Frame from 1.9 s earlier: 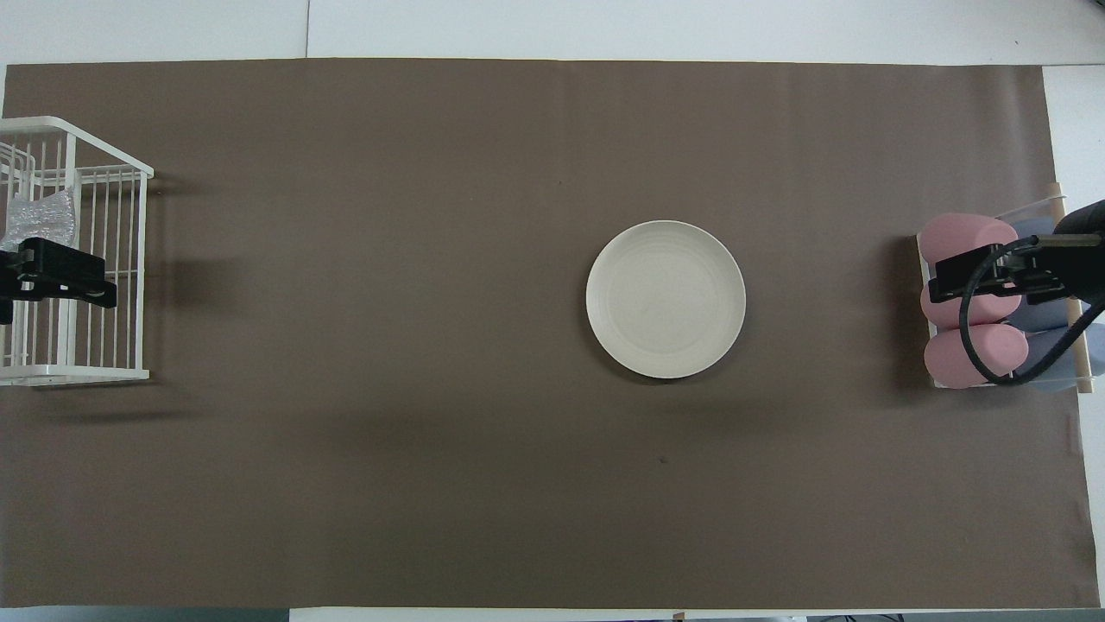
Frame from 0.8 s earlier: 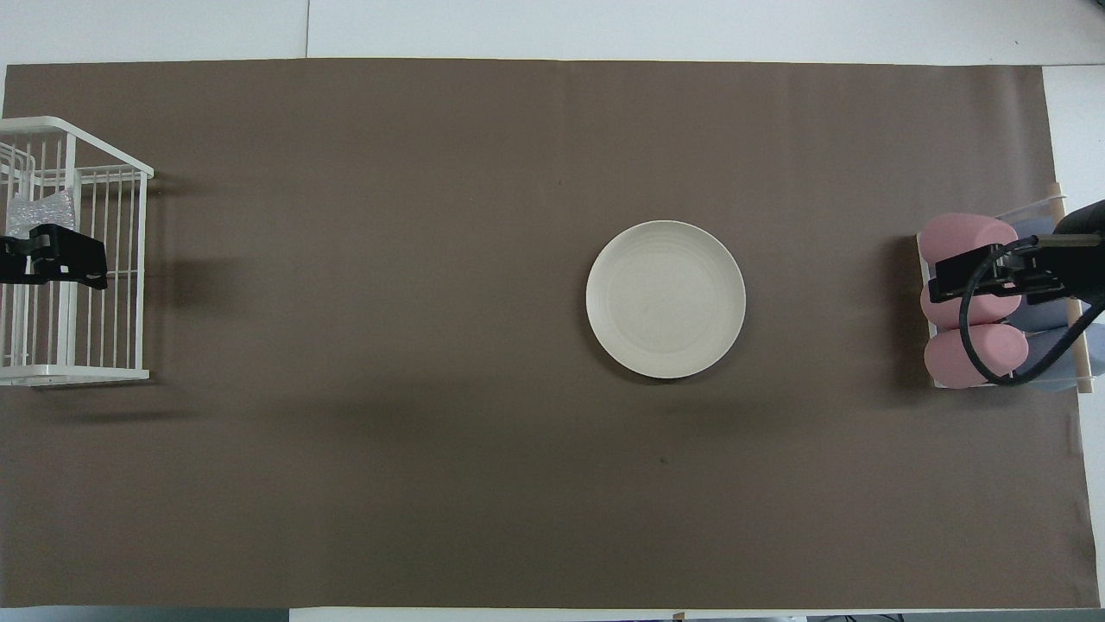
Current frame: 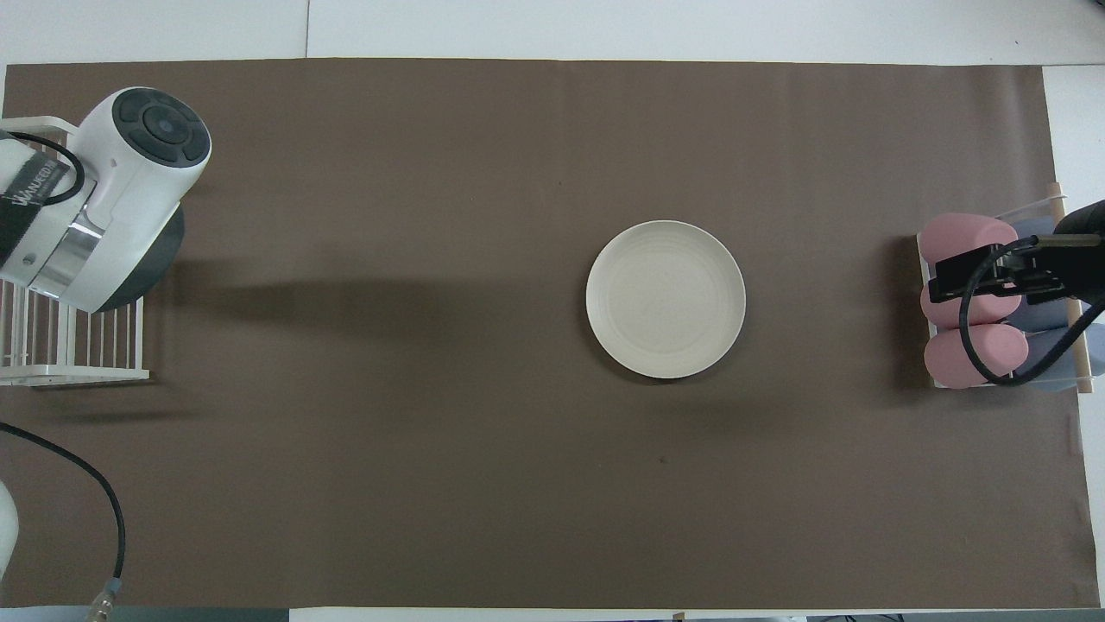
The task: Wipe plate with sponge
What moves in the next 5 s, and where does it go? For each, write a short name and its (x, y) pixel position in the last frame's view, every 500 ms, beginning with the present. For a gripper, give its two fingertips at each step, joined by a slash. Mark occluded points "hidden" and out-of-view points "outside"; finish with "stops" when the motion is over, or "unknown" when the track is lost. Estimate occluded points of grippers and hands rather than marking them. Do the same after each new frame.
silver mesh sponge: hidden hidden hidden hidden (107, 252) (197, 257) (318, 316) (413, 378) (424, 383) stops
robot's left gripper: (107, 243)/(12, 235) (108, 233)/(18, 223) (60, 226)/(53, 225) (41, 204)/(36, 203) (94, 229)/(89, 230) (175, 243)/(172, 246) (298, 318)/(297, 320) (392, 375)/(392, 375) (409, 383)/(409, 384) stops
robot's right gripper: (1029, 291)/(937, 290) (1038, 296)/(944, 284) (1007, 321)/(922, 272) (927, 336)/(868, 260) (849, 345)/(818, 254) (829, 354)/(799, 264) (633, 351)/(633, 256) (483, 380)/(484, 289) (472, 403)/(471, 315) (452, 424)/(450, 338) (454, 402)/(453, 367)

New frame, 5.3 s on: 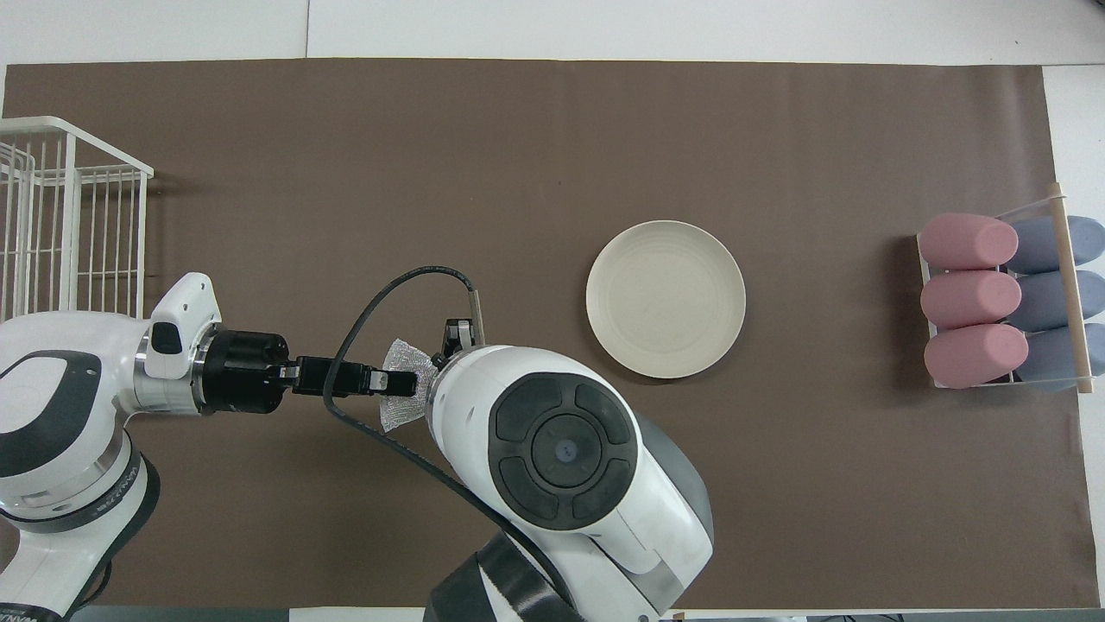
silver mesh sponge: (423, 382) (454, 373) (556, 316) (619, 309) (629, 327) (644, 319) (665, 308) (633, 315) (658, 304) (667, 302) (618, 314)
robot's left gripper: (410, 381)/(410, 381) (405, 380)/(411, 382) (389, 380)/(397, 384) (353, 376)/(342, 378) (284, 367)/(250, 366) (232, 367)/(179, 364) (228, 361)/(173, 361) (228, 356)/(172, 361) stops
robot's right gripper: (453, 389)/(452, 377) (471, 382)/(470, 373) (591, 302)/(589, 293) (641, 305)/(639, 298) (643, 321)/(641, 314) (673, 307)/(670, 300) (698, 297)/(695, 291) (649, 315)/(646, 308) (670, 300)/(667, 294) (699, 288)/(695, 283) (632, 309)/(629, 303)

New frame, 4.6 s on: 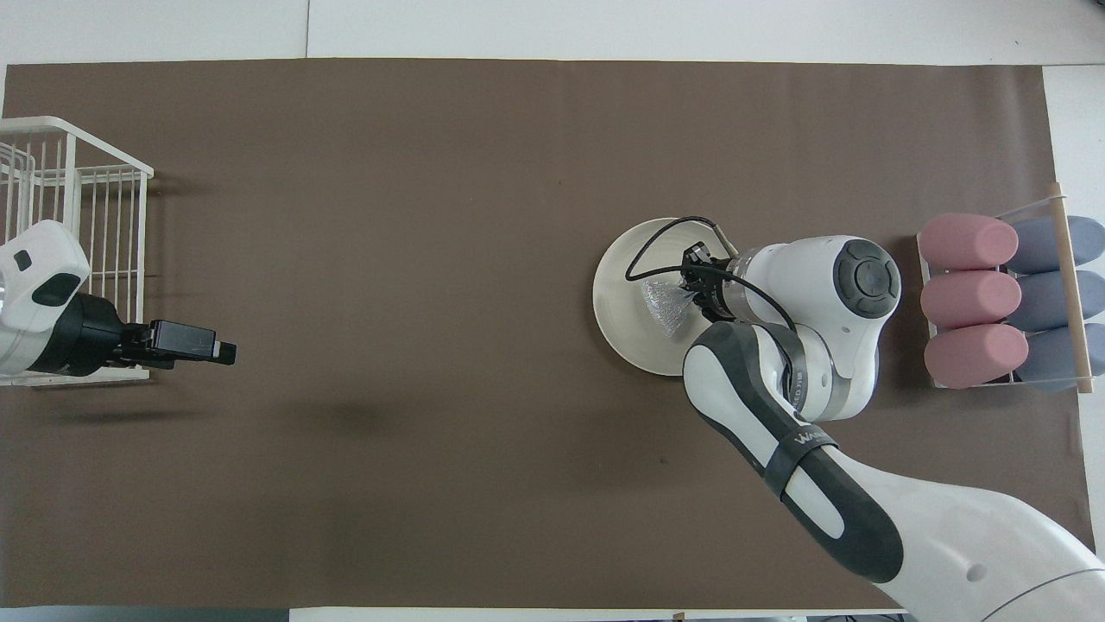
silver mesh sponge: (666, 302) (603, 318) (604, 311) (589, 288) (535, 331) (499, 361) (491, 368) (492, 366) (492, 363) (483, 360) (431, 350)
robot's left gripper: (228, 353)/(172, 358) (227, 349)/(170, 354) (228, 339)/(171, 345) (233, 335)/(178, 344) (297, 294)/(273, 319) (407, 323)/(400, 340) (447, 339)/(439, 354) (468, 343)/(463, 353) (475, 349)/(475, 350) (466, 342)/(466, 343) (407, 335)/(405, 335)
robot's right gripper: (689, 292)/(686, 286) (622, 313)/(619, 306) (624, 302)/(622, 296) (611, 283)/(608, 275) (568, 325)/(566, 316) (518, 371)/(517, 361) (521, 368)/(519, 358) (521, 368)/(520, 358) (522, 367)/(521, 357) (555, 385)/(535, 320) (754, 342)/(683, 282)

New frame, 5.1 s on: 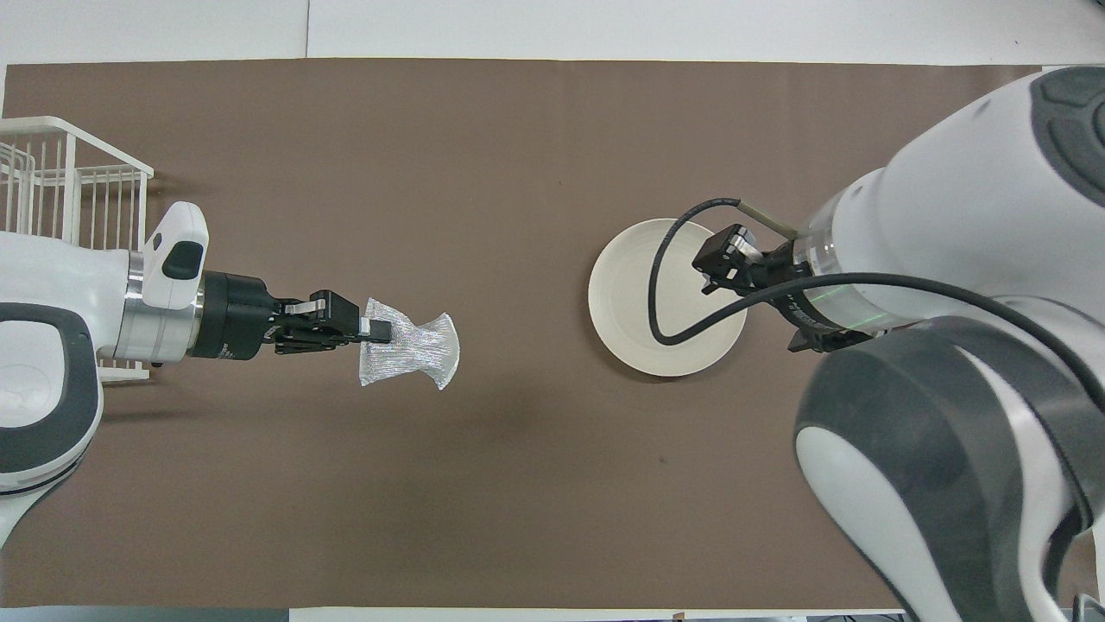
silver mesh sponge: (409, 346) (319, 340) (167, 323) hidden (34, 252) (34, 249) (34, 247) (34, 246) (34, 244) hidden (33, 238)
robot's left gripper: (385, 330)/(383, 331) (301, 320)/(299, 321) (164, 296)/(160, 296) (44, 259)/(40, 259) (30, 241)/(25, 240) (44, 239)/(41, 239) (41, 237)/(37, 237) (64, 240)/(34, 238) (99, 238)/(13, 234) (104, 230)/(8, 242) (86, 235)/outside
robot's right gripper: (792, 337)/(713, 286) (948, 292)/(861, 268) (980, 275)/(894, 266) (991, 277)/(906, 273) (1063, 260)/(971, 262) (1079, 264)/(985, 265) stops

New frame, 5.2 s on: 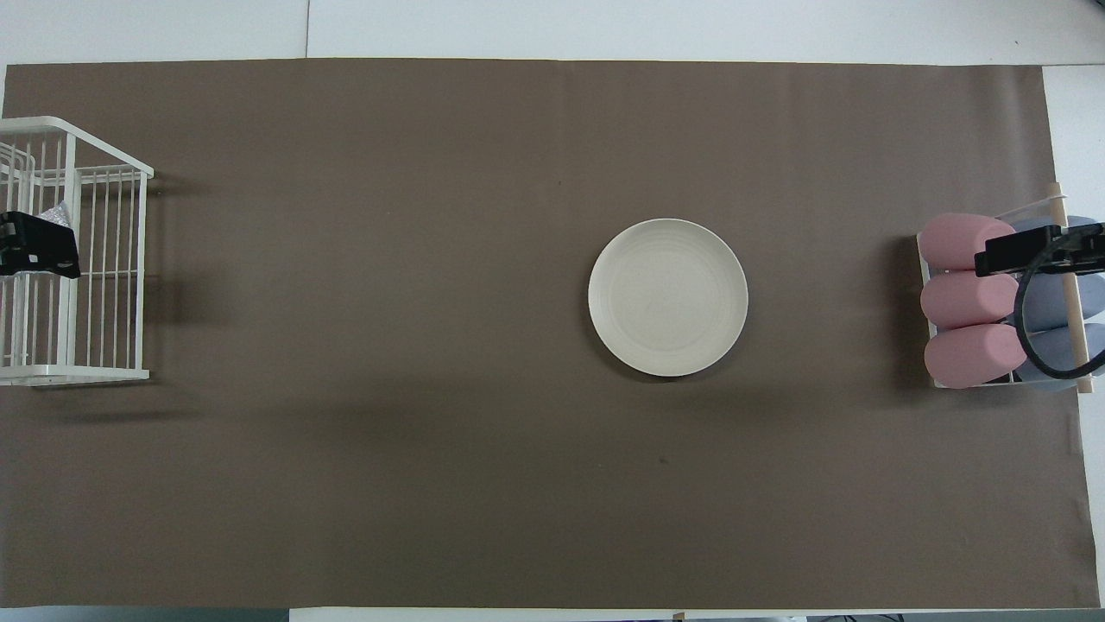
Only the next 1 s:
robot's left gripper: (65, 267)/outside (115, 308)/(21, 327) (114, 301)/(19, 319)

